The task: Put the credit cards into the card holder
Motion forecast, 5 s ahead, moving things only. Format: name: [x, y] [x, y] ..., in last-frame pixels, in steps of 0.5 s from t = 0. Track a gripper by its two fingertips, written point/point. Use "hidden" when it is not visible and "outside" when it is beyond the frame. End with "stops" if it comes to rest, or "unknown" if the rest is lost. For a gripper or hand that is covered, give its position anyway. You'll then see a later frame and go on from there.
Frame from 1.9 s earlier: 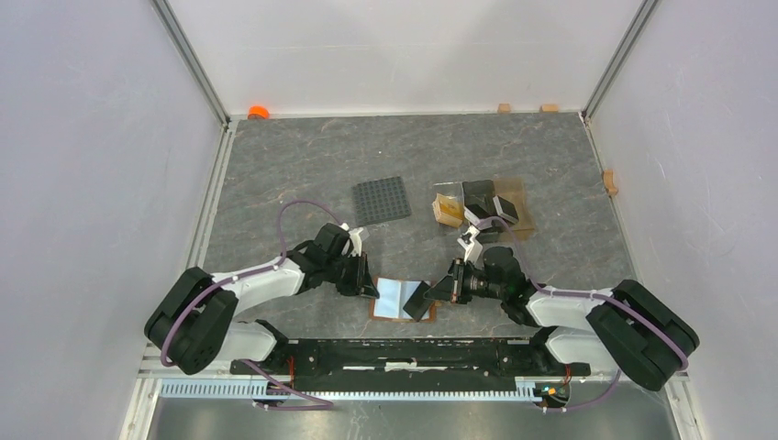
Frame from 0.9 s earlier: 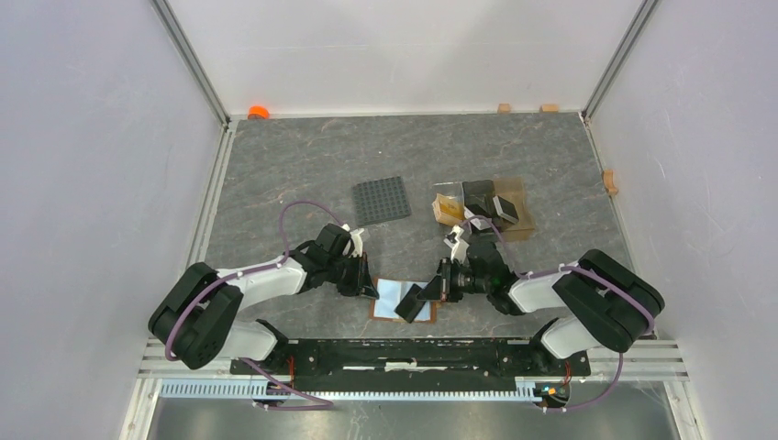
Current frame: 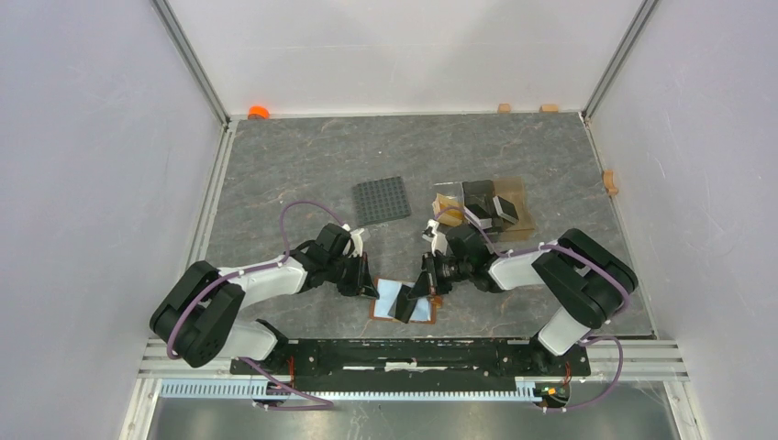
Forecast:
black credit card: [405, 304] [403, 304] [402, 304] [401, 304] [393, 299] [396, 296] stops
robot's right gripper: [410, 297]/[410, 297] [408, 297]/[408, 297] [407, 297]/[407, 297] [406, 295]/[406, 295] [398, 290]/[399, 290] [398, 284]/[408, 282] [415, 288]/[426, 286] [405, 292]/[413, 291] [393, 288]/[399, 287] [391, 287]/[398, 286] [406, 281]/[416, 278]

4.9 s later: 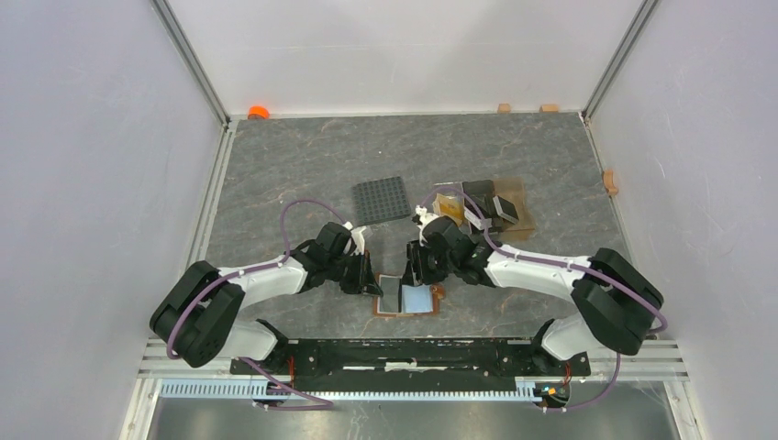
robot's left gripper: [381, 293]/[381, 293] [381, 293]/[381, 293] [381, 293]/[381, 293] [380, 293]/[382, 293] [375, 289]/[384, 289] [368, 289]/[378, 289] [357, 284]/[373, 284] [362, 289]/[379, 288] stops
robot's right gripper: [404, 281]/[413, 278] [415, 287]/[424, 285] [414, 287]/[421, 286] [405, 282]/[408, 282] [397, 288]/[397, 288] [389, 288]/[390, 288] [378, 272]/[391, 270] [427, 219]/[455, 210] [431, 212]/[458, 200] [420, 211]/[446, 199] [416, 217]/[440, 205]

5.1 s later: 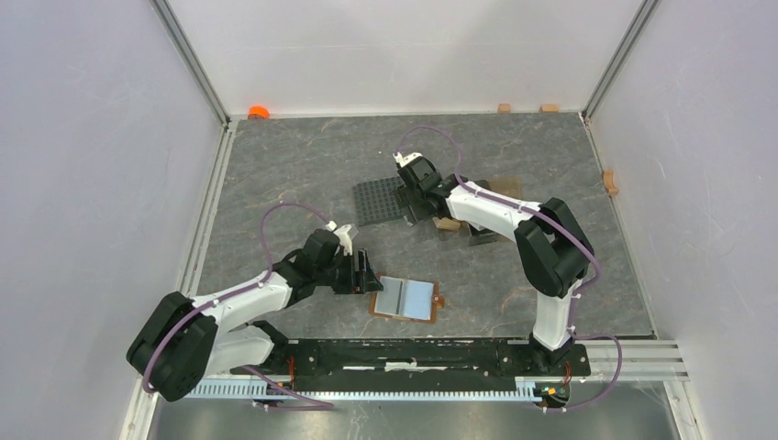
gold credit card: [446, 219] [446, 220] [447, 221] [444, 223] [441, 225] [440, 223] [439, 221] [439, 220] [440, 223] [437, 225] [431, 227]
clear tray of cards: [478, 213] [478, 213] [478, 213] [473, 213] [469, 214] [470, 214] [472, 215] [473, 215] [474, 215] [471, 218] [466, 224]
robot's left gripper: [365, 288]/[382, 287] [364, 289]/[381, 288] [364, 289]/[381, 289] [364, 289]/[381, 288] [372, 268]/[388, 267] [397, 219]/[415, 216] [409, 202]/[427, 198] [413, 196]/[427, 193] [417, 202]/[429, 200] [422, 207]/[424, 206] [422, 207]/[422, 207]
robot's right gripper: [414, 217]/[438, 206] [416, 215]/[444, 202] [421, 225]/[447, 211] [414, 228]/[437, 214] [410, 222]/[437, 207] [455, 195]/[487, 185] [457, 207]/[485, 193] [472, 201]/[500, 190] [476, 207]/[501, 198] [470, 211]/[493, 203] [465, 217]/[486, 211]

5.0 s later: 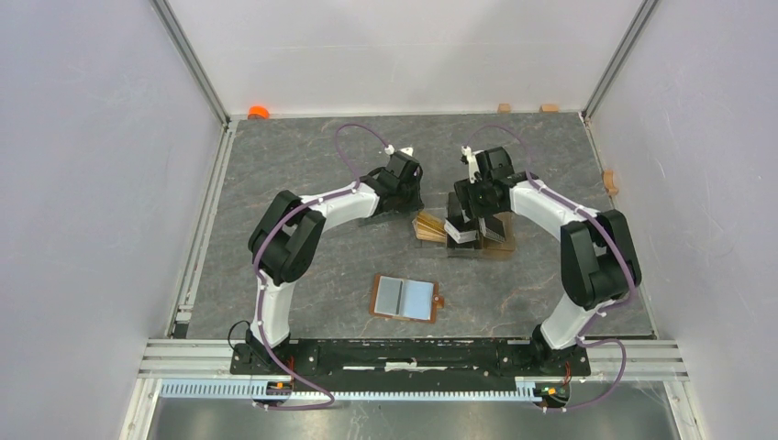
gold credit card: [430, 227] [430, 227] [430, 228] [430, 229] [430, 230] [430, 231] [432, 234] [429, 242] [426, 258] [420, 288] [416, 302]
robot's left gripper: [422, 207]/[422, 207] [422, 207]/[422, 207] [423, 208]/[423, 208] [424, 209]/[424, 209] [425, 210]/[425, 210] [425, 210]/[425, 210] [425, 209]/[433, 208] [407, 191]/[429, 189] [369, 248]/[389, 248] [366, 278]/[382, 278] [365, 288]/[378, 288]
robot's right gripper: [466, 217]/[487, 211] [459, 209]/[479, 198] [434, 225]/[441, 216] [433, 228]/[438, 221] [434, 228]/[438, 223] [433, 223]/[433, 223] [437, 225]/[437, 225] [442, 227]/[442, 227] [428, 274]/[428, 274] [422, 301]/[422, 301] [418, 299]/[418, 299]

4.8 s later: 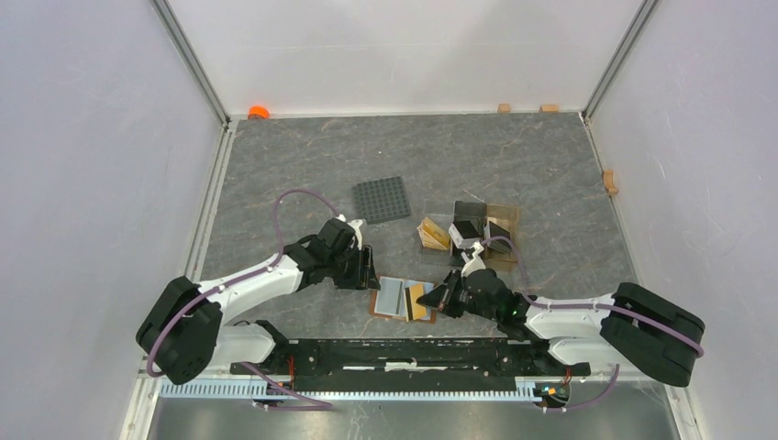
gold credit card: [417, 303] [413, 300] [411, 298] [411, 297] [409, 298] [407, 298] [405, 298] [403, 298] stops
robot's right gripper: [418, 300]/[418, 300] [415, 299]/[415, 299] [413, 297]/[413, 297] [413, 295]/[413, 295] [410, 295]/[410, 295] [410, 297]/[410, 297] [408, 296]/[408, 296] [406, 293]/[406, 293] [403, 296]/[403, 296] stops

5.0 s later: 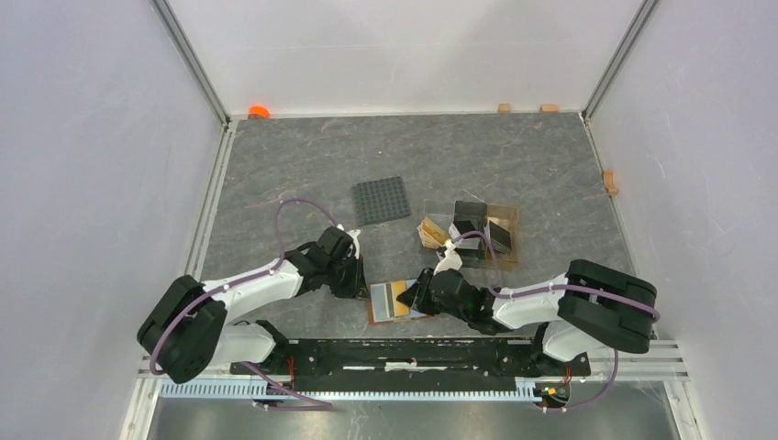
robot's right gripper: [399, 297]/[402, 298] [395, 290]/[409, 290] [397, 296]/[411, 295] [386, 297]/[396, 294] [386, 296]/[397, 293] [389, 296]/[401, 293] [385, 298]/[395, 295] [405, 284]/[417, 282] [416, 297]/[424, 296] [420, 294]/[429, 292] [422, 298]/[430, 297]

